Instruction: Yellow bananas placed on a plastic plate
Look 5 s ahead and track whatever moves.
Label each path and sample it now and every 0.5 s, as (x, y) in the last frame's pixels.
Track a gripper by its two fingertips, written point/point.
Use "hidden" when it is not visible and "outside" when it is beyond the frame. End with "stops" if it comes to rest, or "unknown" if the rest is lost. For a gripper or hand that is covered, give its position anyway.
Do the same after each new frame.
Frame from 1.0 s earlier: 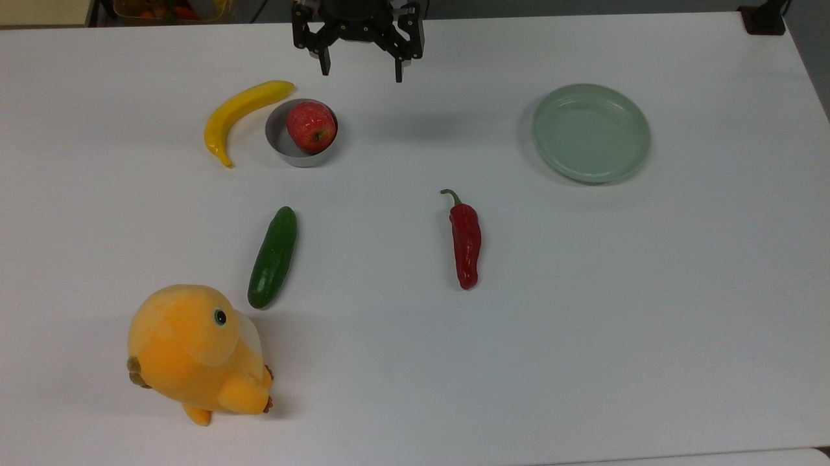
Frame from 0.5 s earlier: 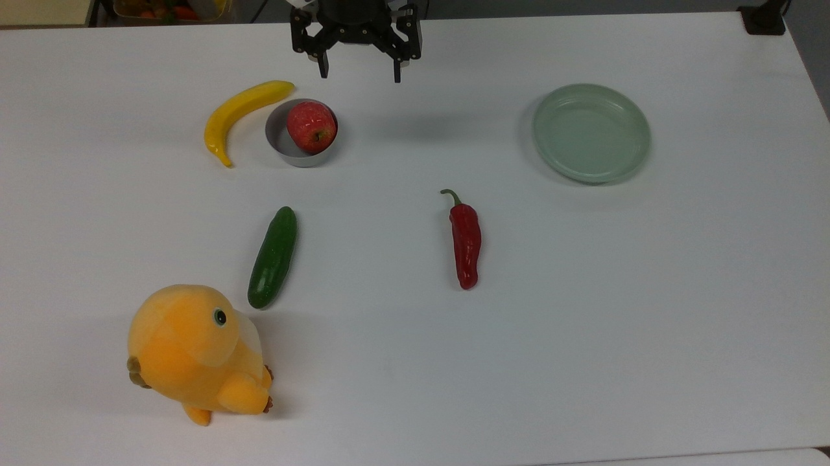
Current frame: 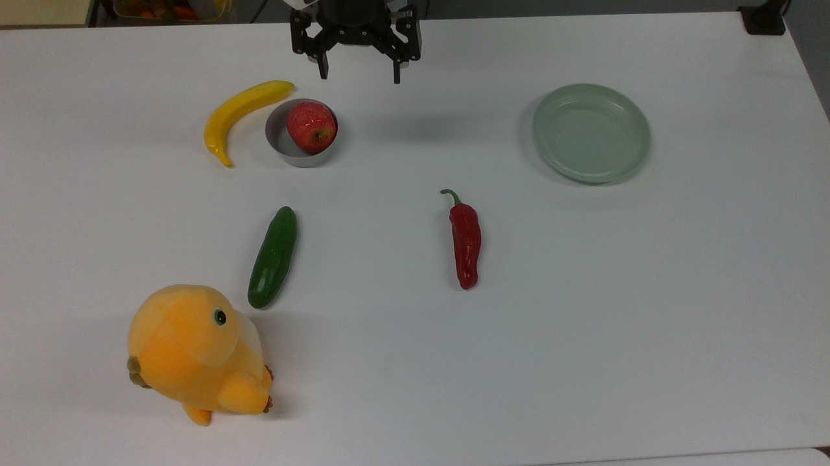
yellow banana: (237, 113) (237, 113) (237, 113) (237, 113) (237, 113) (231, 109) (227, 109) (200, 116) (258, 136) (426, 143) (560, 110)
black two-finger gripper: (324, 80)/(397, 83) (257, 66)/(325, 80) (210, 72)/(267, 94) (175, 75)/(225, 97) (187, 99)/(236, 120) (210, 112)/(233, 123) (208, 115)/(225, 125) (178, 121)/(197, 133) (231, 143)/(253, 157) (399, 150)/(425, 160) (537, 126)/(562, 120)

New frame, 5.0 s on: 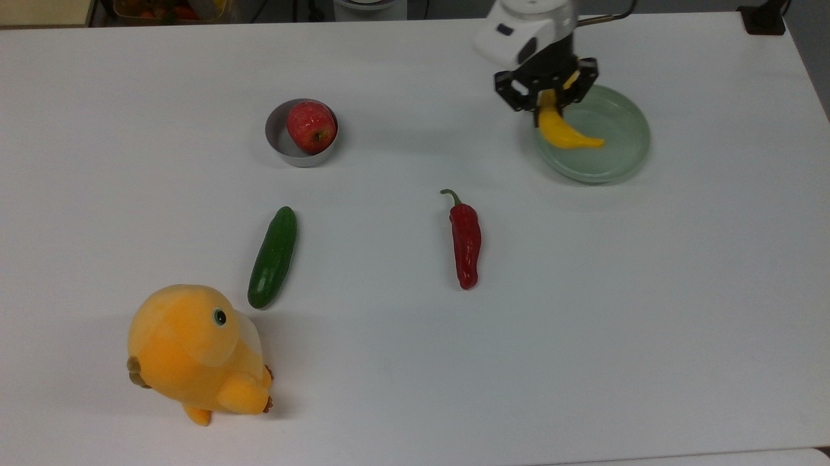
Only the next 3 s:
yellow banana: (560, 110) (593, 109) (591, 128) (590, 135) stops
black two-finger gripper: (537, 126)/(562, 120) (570, 126)/(593, 118) (560, 135)/(605, 128) (550, 139)/(610, 132) (498, 142)/(564, 138) (400, 127)/(465, 125) (332, 110)/(399, 116)

